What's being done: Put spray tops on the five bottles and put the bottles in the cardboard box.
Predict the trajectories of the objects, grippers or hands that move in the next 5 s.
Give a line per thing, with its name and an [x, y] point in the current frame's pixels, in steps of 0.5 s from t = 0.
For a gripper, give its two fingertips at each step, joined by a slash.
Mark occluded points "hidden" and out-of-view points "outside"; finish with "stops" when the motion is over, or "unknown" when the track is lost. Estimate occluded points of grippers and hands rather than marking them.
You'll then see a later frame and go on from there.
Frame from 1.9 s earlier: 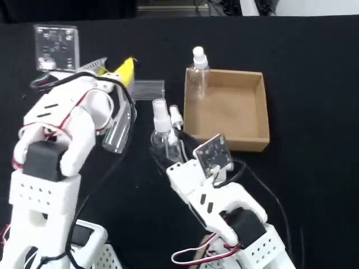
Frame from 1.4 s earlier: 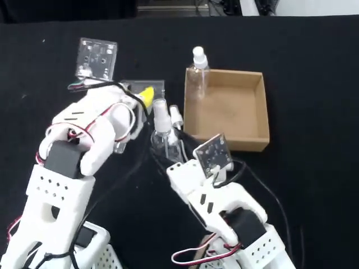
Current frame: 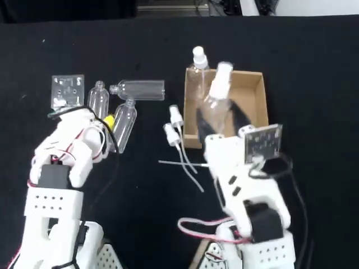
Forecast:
clear bottle with white spray top: [217, 103] [222, 91] [228, 78] [230, 73] [229, 76] [232, 75] [234, 75] stops
left gripper: [112, 116]/[96, 114] [114, 122]/[99, 120] [115, 128]/[102, 125] [116, 131]/[103, 129] stops
right gripper: [199, 109]/[232, 100] [206, 94]/[236, 89] [214, 78]/[241, 77] [217, 71]/[243, 71] [217, 73]/[242, 72] [219, 73]/[246, 71] [221, 73]/[248, 71] [220, 75]/[253, 76] [220, 76]/[254, 77] [222, 78]/[258, 79] [242, 80]/[267, 82]

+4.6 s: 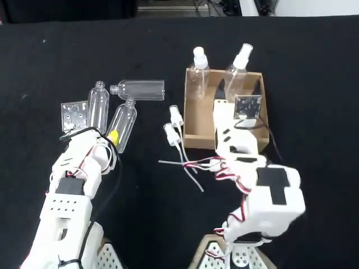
clear bottle with white spray top: [236, 76] [236, 76] [236, 76] [236, 76] [234, 76] [228, 78] [224, 78] [223, 78] stops
right gripper: [223, 79]/[259, 80] [247, 81]/[269, 83] [257, 90]/[270, 93] [247, 101]/[256, 105] [239, 99]/[249, 103] [234, 99]/[243, 103] [233, 99]/[242, 103] [230, 99]/[240, 103] [225, 99]/[235, 102] [224, 97]/[235, 100] [233, 95]/[243, 97]

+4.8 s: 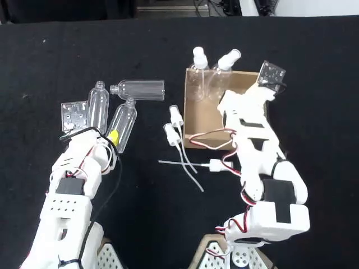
clear plastic bottle: [121, 127] [121, 127] [121, 127] [121, 127] [121, 127] [121, 127] [121, 127] [125, 128] [139, 148] [157, 179] [167, 187]
white spray top with straight tube: [209, 165] [209, 165] [209, 165] [209, 165] [209, 165] [209, 165] [209, 165] [209, 165] [215, 165] [224, 165] [228, 166]
left gripper: [116, 131]/[103, 129] [114, 131]/[102, 128] [90, 130]/[77, 131] [94, 129]/[81, 130] [79, 127]/[67, 132] [73, 127]/[61, 132] [54, 129]/[44, 136] stops
right gripper: [224, 96]/[235, 99] [246, 92]/[254, 94] [207, 113]/[218, 110] [165, 132]/[183, 125] [134, 131]/[161, 122] [113, 127]/[139, 123] [109, 127]/[136, 127] [114, 129]/[138, 131] [127, 148]/[149, 146] [144, 179]/[163, 168] [152, 186]/[171, 173]

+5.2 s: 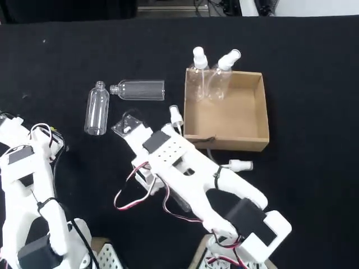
clear plastic bottle: [170, 187] [165, 188] [151, 180] [155, 184] [196, 164] [236, 144] [258, 143] [271, 146] [276, 147] stops
white spray top with curved tube: [177, 146] [177, 146] [177, 146] [177, 146] [177, 146] [177, 146] [177, 146] [177, 146] [177, 146] [178, 146] [164, 155]
left gripper: [54, 129]/[44, 136] [54, 129]/[44, 136] [54, 129]/[44, 136] [54, 129]/[44, 136] [54, 129]/[44, 136] [54, 129]/[44, 136] [81, 124]/[68, 128] [127, 126]/[112, 127] [169, 133]/[154, 134] [178, 128]/[164, 134] [163, 136]/[154, 140]
right gripper: [155, 186]/[173, 173] [151, 187]/[170, 174] [138, 180]/[157, 167] [140, 183]/[159, 169] [182, 154]/[204, 145] [223, 126]/[249, 121] [248, 125]/[276, 130] [262, 128]/[290, 141] [265, 128]/[293, 143] stops

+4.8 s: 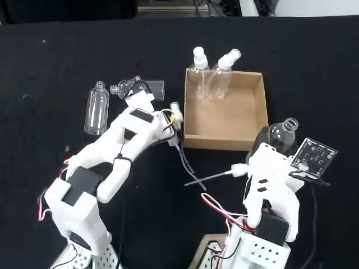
clear plastic bottle: [277, 147] [277, 147] [275, 148] [275, 148] [276, 149] [263, 147] [232, 140] [200, 134] [187, 131] stops
white spray top with curved tube: [178, 148] [143, 165] [109, 174] [108, 174] [104, 173] [114, 153] [150, 112] [185, 70] [206, 57] [207, 59] [204, 61]
left gripper: [176, 129]/[167, 133] [145, 146]/[135, 149] [118, 154]/[109, 152] [119, 159]/[105, 157] [117, 165]/[101, 162] [127, 144]/[113, 141] [165, 102]/[146, 97] [204, 60]/[180, 52] [226, 45]/[200, 37] [226, 46]/[201, 39] [222, 50]/[197, 43]
right gripper: [265, 127]/[295, 143] [265, 127]/[295, 143] [265, 128]/[294, 145] [265, 128]/[294, 145] [265, 129]/[294, 145] [252, 130]/[281, 142] [218, 130]/[249, 130] [185, 129]/[216, 118] [172, 129]/[203, 113] stops

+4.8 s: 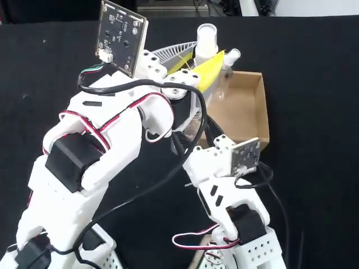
white spray top with curved tube: [205, 62] [201, 60] [197, 58] [201, 61] [205, 64] [208, 66] [208, 64] [205, 66] [199, 68] stops
left gripper: [224, 51]/[199, 44] [219, 49]/[194, 42] [215, 47]/[189, 40] [219, 50]/[194, 43] [224, 54]/[199, 46] [228, 56]/[202, 48] [228, 55]/[202, 46] [226, 57]/[202, 46] [219, 59]/[196, 49] stops

